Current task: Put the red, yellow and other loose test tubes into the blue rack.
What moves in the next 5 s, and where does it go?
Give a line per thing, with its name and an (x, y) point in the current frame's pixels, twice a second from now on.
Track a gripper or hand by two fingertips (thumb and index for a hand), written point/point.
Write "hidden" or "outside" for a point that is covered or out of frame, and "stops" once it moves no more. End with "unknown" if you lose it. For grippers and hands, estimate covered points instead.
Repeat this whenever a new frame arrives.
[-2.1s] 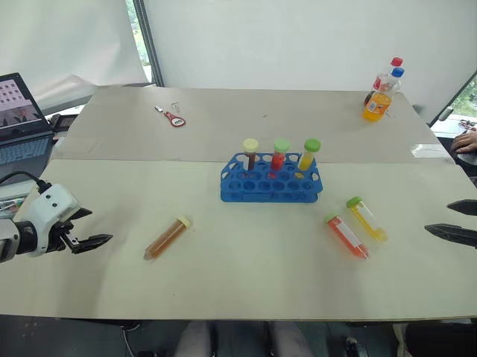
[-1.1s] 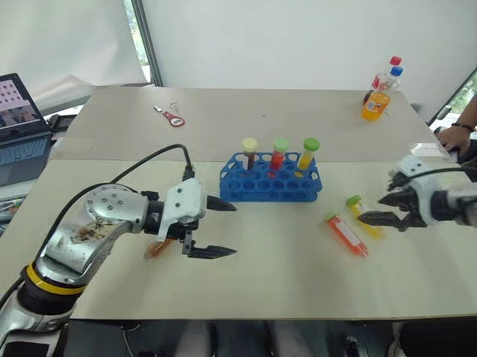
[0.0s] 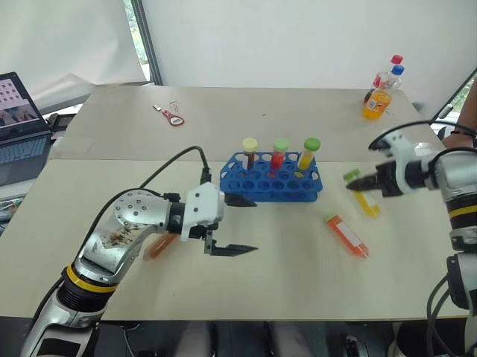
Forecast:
yellow test tube with green cap: (362, 193) (322, 164) (313, 164) (311, 166) (312, 170) (313, 179) (313, 179) (313, 179) (313, 179) hidden hidden
red test tube with green cap: (347, 237) (350, 237) (350, 237) (350, 237) hidden hidden (347, 236) (350, 237) (337, 228) (283, 186) (279, 164)
left gripper: (258, 205)/(259, 248) (245, 178)/(253, 217) (248, 181)/(255, 220) (253, 180)/(262, 218) (259, 178)/(272, 215) (258, 185)/(270, 221) (253, 202)/(256, 243) (258, 216)/(254, 259) (252, 209)/(252, 250) (225, 188)/(234, 224) (227, 183)/(240, 218)
right gripper: (353, 181)/(346, 187) (321, 147)/(310, 152) (322, 148)/(303, 152) (320, 150)/(302, 152) (325, 159)/(305, 160) (337, 177)/(305, 184) (358, 193)/(329, 208) (350, 222)/(329, 235) (333, 215)/(321, 225) (287, 175)/(273, 183) (287, 152)/(270, 155)
human hand: (449, 152)/(442, 147) (459, 162)/(450, 155) (454, 160)/(446, 152) stops

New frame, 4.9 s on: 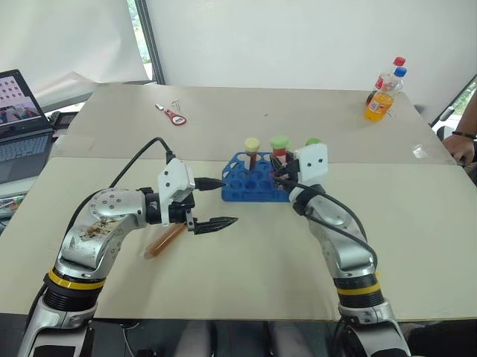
yellow test tube with green cap: hidden (311, 179) (311, 179) (311, 179) (315, 180) (317, 180) (319, 181) stops
red test tube with green cap: (279, 164) (279, 165) (279, 181) (280, 180) (283, 180) (286, 180) (287, 180) stops
brown test tube with pale yellow cap: (167, 238) (167, 238) (164, 239) (166, 238) (167, 237) (169, 235) (183, 222) (234, 178) (261, 163) (265, 163) (261, 164)
left gripper: (227, 184)/(238, 219) (231, 181)/(244, 215) (233, 170)/(250, 198) (183, 203)/(197, 230) (165, 220)/(176, 243) (172, 222)/(181, 238) (190, 210)/(198, 222) (237, 164)/(247, 174) (261, 149)/(274, 157) (265, 148)/(279, 156) (260, 150)/(274, 158)
right gripper: (288, 152)/(271, 155) (286, 155)/(269, 155) (293, 170)/(266, 168) (281, 196)/(264, 221) (276, 208)/(267, 244) (284, 205)/(277, 242) (297, 199)/(288, 237) (322, 188)/(303, 226) (339, 184)/(313, 218) (347, 183)/(319, 215) (353, 178)/(323, 209)
human hand: (455, 161)/(446, 152) (453, 160)/(444, 152) (449, 158)/(440, 150) (452, 160)/(443, 152) (457, 163)/(448, 155) (460, 165)/(451, 156) (464, 167)/(455, 158) stops

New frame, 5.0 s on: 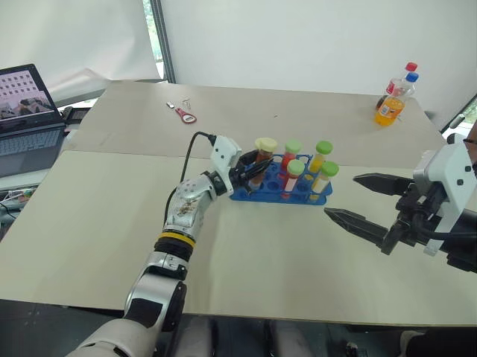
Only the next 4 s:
brown test tube with pale yellow cap: (261, 164) (264, 164) (260, 171) (260, 173) (259, 173) (259, 174) (259, 180) stops
left gripper: (260, 150)/(274, 158) (263, 151)/(277, 158) (257, 161)/(272, 166) (257, 162)/(271, 168) (256, 164)/(271, 170) (256, 166)/(271, 172) (253, 173)/(273, 195) (242, 181)/(259, 207) (171, 180)/(185, 210)
right gripper: (353, 178)/(323, 209) (351, 184)/(323, 214) (365, 174)/(332, 201) (361, 182)/(330, 209) (361, 197)/(334, 226) (362, 213)/(338, 242) (368, 199)/(341, 230) (379, 175)/(349, 202) (391, 173)/(366, 205)

